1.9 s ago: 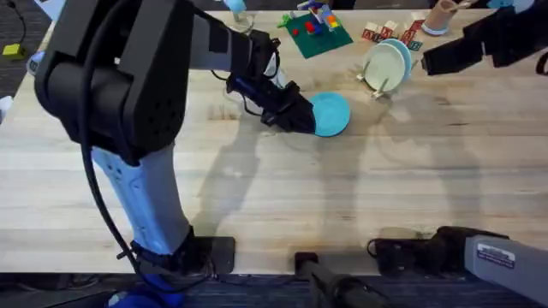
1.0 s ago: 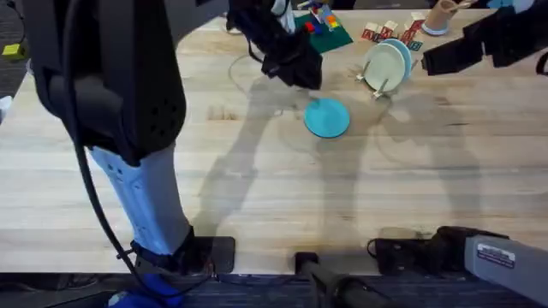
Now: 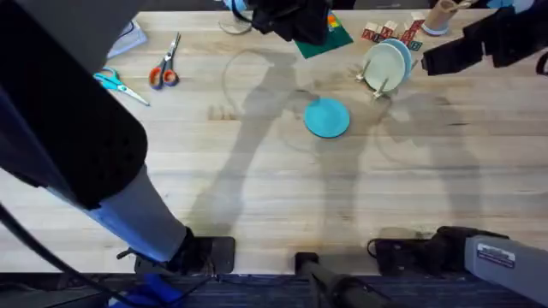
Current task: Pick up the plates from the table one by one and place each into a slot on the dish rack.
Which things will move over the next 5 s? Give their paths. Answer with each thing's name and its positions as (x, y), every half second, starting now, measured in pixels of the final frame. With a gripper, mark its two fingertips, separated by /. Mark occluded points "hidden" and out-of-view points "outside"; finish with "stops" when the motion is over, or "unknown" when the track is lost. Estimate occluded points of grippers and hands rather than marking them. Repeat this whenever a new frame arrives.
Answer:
robot's left gripper: (321, 38)/(321, 38) (323, 69)/(323, 68) (320, 89)/(320, 89) (320, 88)/(320, 88) (315, 103)/(315, 103) (315, 106)/(315, 106) (313, 121)/(313, 121) stops
robot's right gripper: (427, 61)/(474, 40) (427, 61)/(474, 40) (427, 61)/(474, 40) (427, 61)/(474, 40) (427, 61)/(474, 40) (427, 61)/(474, 40) (427, 61)/(474, 40) (426, 65)/(472, 45) (404, 74)/(441, 75) (367, 75)/(390, 92) (343, 86)/(367, 101)

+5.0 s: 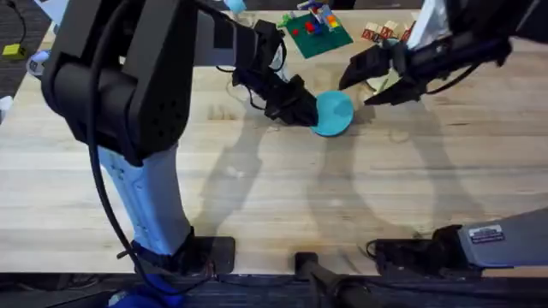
teal plate: (330, 113) (330, 113) (330, 113) (330, 113) (328, 111) (327, 110) (330, 102) (339, 87) (368, 56) (414, 33) (460, 9)
robot's left gripper: (315, 122)/(315, 122) (315, 122)/(315, 122) (315, 122)/(315, 122) (315, 122)/(315, 122) (314, 121)/(314, 121) (308, 121)/(308, 121) (272, 89)/(272, 89) (236, 82)/(266, 78) (230, 82)/(268, 77) (230, 83)/(267, 78) (221, 100)/(261, 96)
robot's right gripper: (343, 86)/(367, 101) (326, 103)/(352, 114) (324, 103)/(350, 113) (332, 108)/(344, 112) (337, 106)/(338, 106) (337, 106)/(337, 106) (339, 101)/(339, 101) (347, 87)/(347, 87) (378, 17)/(378, 17) outside outside

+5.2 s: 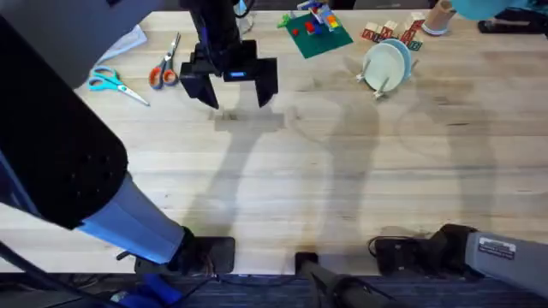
teal plate: (479, 0) (463, 7) (444, 19) (433, 29) (427, 37) (420, 43) (413, 50) (407, 53) stops
robot's right gripper: outside outside (455, 5)/(455, 5) (442, 20)/(442, 20) (435, 28)/(435, 28) (429, 34)/(429, 34) (420, 41)/(420, 41) (410, 47)/(416, 42) (407, 46)/(416, 39) (436, 19)/outside (458, 52)/(507, 18)

